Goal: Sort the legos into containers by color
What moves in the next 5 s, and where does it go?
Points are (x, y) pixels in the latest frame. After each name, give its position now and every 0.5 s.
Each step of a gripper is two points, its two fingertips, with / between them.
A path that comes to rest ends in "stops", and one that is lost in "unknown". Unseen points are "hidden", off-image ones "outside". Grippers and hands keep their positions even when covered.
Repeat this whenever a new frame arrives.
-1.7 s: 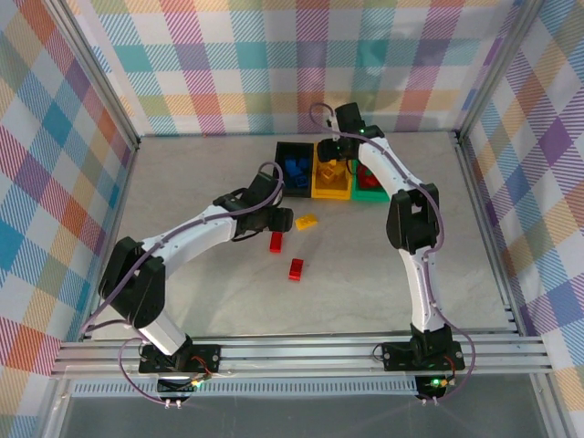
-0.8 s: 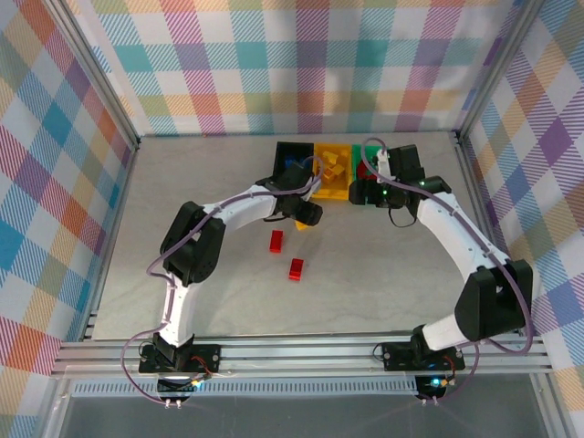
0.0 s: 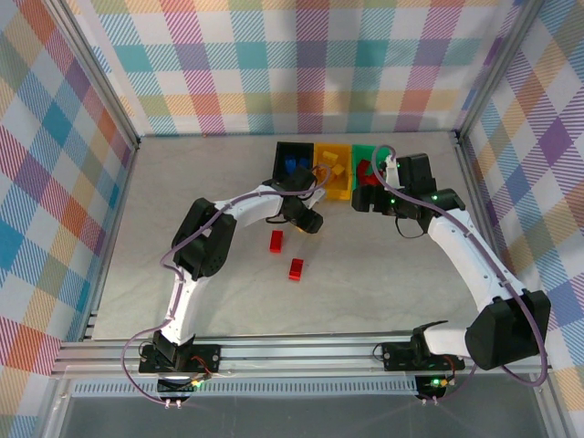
yellow lego brick: (306, 222) (306, 223) hidden hidden hidden (334, 181) stops
robot's left gripper: (303, 219)/(316, 227) (307, 221)/(313, 224) (314, 190)/(321, 193) (323, 167)/(331, 169) (326, 161)/(339, 163) (307, 172)/(324, 174) (244, 180)/(264, 180) (220, 197)/(241, 196) (219, 202)/(240, 201) (221, 203)/(241, 201) (231, 207)/(250, 205)
robot's right gripper: (357, 199)/(384, 201) (360, 199)/(388, 201) (367, 203)/(396, 205) (369, 214)/(397, 218) (366, 220)/(394, 225) (351, 231)/(379, 232) (311, 260)/(339, 259) (290, 265)/(315, 264) (289, 272)/(306, 270) (294, 271)/(304, 270) (323, 231)/(332, 231)

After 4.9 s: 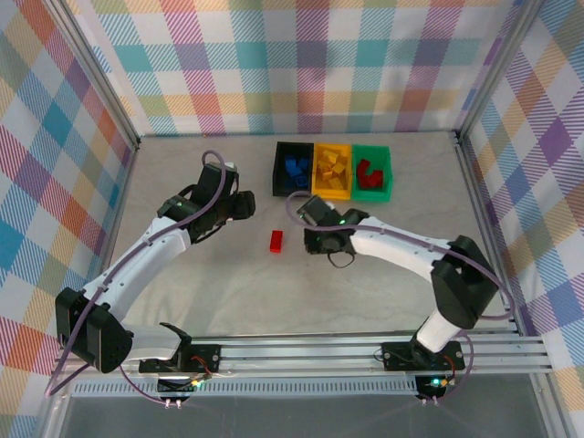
red rectangular lego brick: (276, 241) (276, 241) (276, 241) (276, 241) (276, 241) (276, 241) (276, 241) (282, 230) (294, 199) hidden (364, 161)
robot's left gripper: (227, 203)/(247, 201) (240, 214)/(259, 213) (248, 219)/(267, 219) (256, 221)/(277, 222) (262, 235)/(282, 237) (268, 240)/(284, 242) (274, 240)/(280, 241) (280, 231)/(287, 232) (299, 184)/(306, 185) (324, 166)/(331, 166) (353, 159)/(360, 159)
robot's right gripper: (313, 243)/(322, 242) (364, 178)/(373, 179) (365, 156)/(373, 157) (359, 159)/(378, 160) (364, 185)/(384, 188) (362, 203)/(382, 207) (363, 202)/(384, 205) (367, 203)/(388, 206) (372, 200)/(395, 204) (378, 203)/(402, 207) (384, 205)/(409, 209)

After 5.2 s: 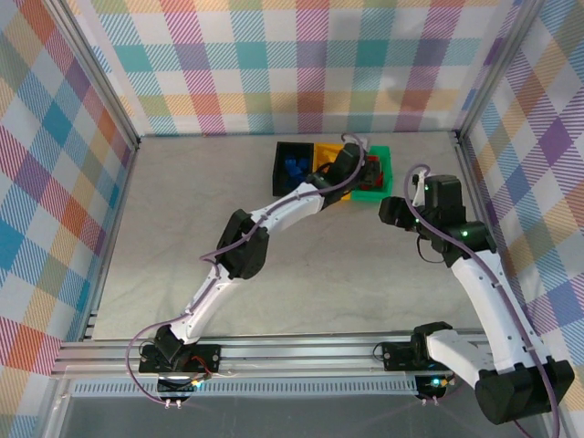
robot's left gripper: (368, 165)/(374, 165) (370, 162)/(376, 163) (363, 157)/(383, 160) (352, 162)/(375, 167) (327, 125)/(356, 132) (258, 128)/(294, 135) (161, 180)/(198, 172) (169, 212)/(202, 208) (178, 221)/(210, 218) (188, 216)/(218, 214) (188, 215)/(218, 214)
robot's right gripper: (386, 206)/(411, 211) (389, 211)/(414, 216) (390, 213)/(416, 218) (389, 212)/(418, 218) (382, 202)/(415, 208) (392, 183)/(427, 189) (403, 185)/(439, 192) (411, 200)/(445, 208) (404, 215)/(438, 219) (394, 217)/(425, 219) (382, 213)/(411, 211)

